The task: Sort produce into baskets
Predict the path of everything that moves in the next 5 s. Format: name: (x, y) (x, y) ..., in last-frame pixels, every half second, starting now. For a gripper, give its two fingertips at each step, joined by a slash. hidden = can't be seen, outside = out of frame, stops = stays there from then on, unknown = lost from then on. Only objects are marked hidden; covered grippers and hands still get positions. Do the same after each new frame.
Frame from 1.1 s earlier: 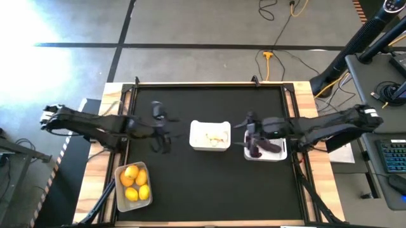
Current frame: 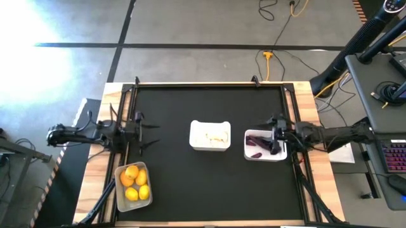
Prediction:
right gripper: (256, 125)/(256, 139) (256, 134)/(256, 136) stops

